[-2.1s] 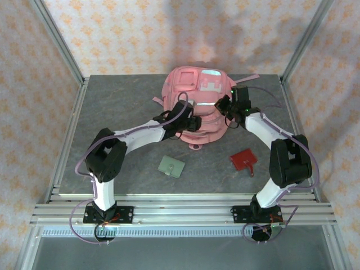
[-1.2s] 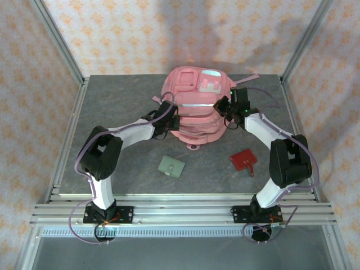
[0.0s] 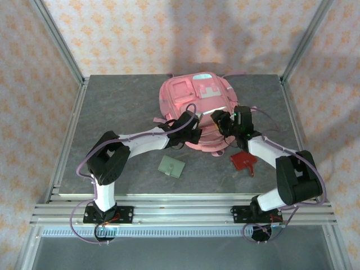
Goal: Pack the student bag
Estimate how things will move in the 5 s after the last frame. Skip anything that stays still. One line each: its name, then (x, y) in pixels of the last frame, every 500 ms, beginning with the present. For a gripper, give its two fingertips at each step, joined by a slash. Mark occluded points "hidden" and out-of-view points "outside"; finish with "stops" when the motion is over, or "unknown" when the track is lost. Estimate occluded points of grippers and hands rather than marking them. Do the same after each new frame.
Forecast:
robot's left gripper: (197, 133)/(197, 133) (189, 134)/(189, 134) (176, 126)/(176, 126) (194, 131)/(194, 131) (192, 132)/(192, 132) (167, 122)/(177, 123) (189, 118)/(201, 125) (196, 113)/(196, 113) stops
robot's right gripper: (212, 115)/(215, 121) (209, 118)/(209, 118) (208, 113)/(208, 113) (219, 103)/(221, 108) (212, 120)/(212, 120) (211, 116)/(212, 117) (207, 105)/(210, 110) (210, 108)/(213, 113) (237, 127)/(246, 139) (237, 161)/(244, 172) (238, 160)/(244, 171)

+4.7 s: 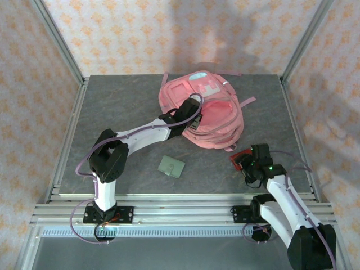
red wallet: (244, 160) (244, 160) (240, 152) (235, 140) (230, 127) (224, 118) (217, 113) (214, 111) hidden hidden hidden
robot's left gripper: (193, 112)/(193, 112) (193, 112)/(193, 113) (193, 113)/(193, 113) (193, 112)/(193, 112) (194, 110)/(194, 110) (195, 110)/(196, 110) (196, 109)/(196, 109) (197, 109)/(197, 109) (197, 109)/(197, 109) (194, 108)/(201, 110) (171, 124)/(182, 126)
robot's right gripper: (237, 161)/(244, 172) (239, 161)/(245, 172) (243, 165)/(243, 165) (248, 138)/(248, 138) (235, 126)/(235, 126) (222, 114)/(222, 114) (217, 106)/(217, 106) (213, 118)/(213, 118) (207, 109)/(210, 113) (218, 120)/(223, 125) (210, 139)/(216, 142)

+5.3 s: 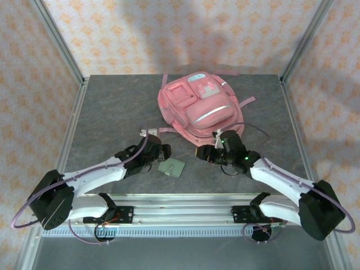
green wallet: (172, 167) (172, 167) (171, 170) (172, 169) (192, 150) (224, 128) (236, 132) (233, 134) (227, 126) (220, 117) hidden
robot's left gripper: (156, 148)/(168, 147) (153, 169)/(158, 167) (155, 168)/(158, 168) (157, 167)/(158, 167) (167, 144)/(178, 143) (197, 121)/(210, 126) (203, 120)/(214, 128) (208, 119)/(209, 119) (211, 109)/(211, 109) (215, 107)/(215, 107) (214, 104)/(214, 105)
robot's right gripper: (197, 152)/(204, 154) (177, 157)/(185, 156) (173, 166)/(179, 165) (170, 169)/(171, 169) (192, 142)/(192, 142) (231, 127)/(231, 127) (240, 130)/(240, 131) (237, 134)/(238, 134) (230, 124)/(230, 125) (220, 113)/(220, 113) (212, 110)/(214, 116)

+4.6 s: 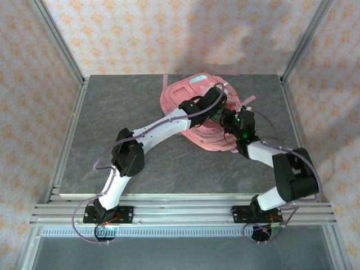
pink backpack: (202, 110) (203, 110) (203, 110) (202, 111) (196, 112) (191, 113) (186, 114) stops
robot's left gripper: (215, 106)/(215, 107) (215, 105)/(215, 105) (211, 108)/(220, 112) (182, 106)/(194, 106) (194, 115)/(194, 114) (187, 117)/(187, 117) (178, 118)/(178, 118) (179, 114)/(179, 114) stops
robot's right gripper: (217, 110)/(218, 110) (215, 113)/(218, 119) (225, 124)/(228, 129) (217, 132)/(222, 136) (217, 135)/(222, 138) (219, 139)/(224, 143) (213, 120)/(217, 123) (214, 111)/(220, 114) (184, 134)/(190, 135) (187, 131)/(187, 131) (196, 136)/(196, 136)

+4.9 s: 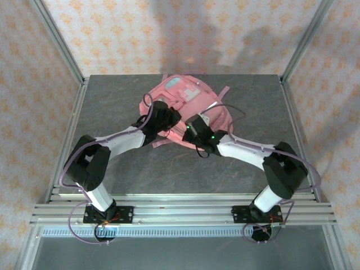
pink backpack: (187, 114) (187, 113) (187, 113) (186, 113) (186, 113) (188, 113) (193, 115) (196, 117) stops
robot's left gripper: (179, 114)/(179, 114) (181, 115)/(181, 115) (169, 104)/(169, 104) (156, 122)/(164, 118) (172, 129)/(172, 129) (172, 129)/(172, 129) (170, 117)/(170, 117) (155, 116)/(162, 112) (169, 124)/(173, 121) (170, 122)/(170, 122) (167, 120)/(167, 120)
robot's right gripper: (190, 133)/(190, 133) (207, 136)/(207, 136) (181, 136)/(181, 136) (174, 138)/(174, 138) (175, 140)/(175, 140) (194, 137)/(194, 137) (192, 136)/(192, 136) (177, 136)/(177, 136) (177, 137)/(177, 137) (180, 138)/(180, 138) (203, 136)/(203, 136)

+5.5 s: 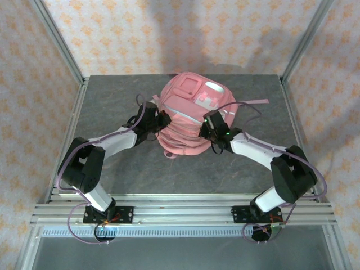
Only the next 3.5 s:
pink backpack: (196, 113) (192, 112) (188, 115) (188, 115) (187, 112) (183, 106) stops
robot's left gripper: (168, 118)/(168, 118) (163, 115)/(163, 115) (153, 119)/(161, 114) (169, 128)/(169, 128) (165, 123)/(165, 123) (157, 112)/(164, 108) (129, 94)/(148, 87) (102, 134)/(123, 128)
robot's right gripper: (206, 129)/(207, 129) (201, 127)/(201, 127) (186, 134)/(186, 134) (187, 134)/(187, 134) (187, 128)/(192, 129) (192, 118)/(203, 121) (219, 88)/(237, 97) (255, 117)/(274, 128)

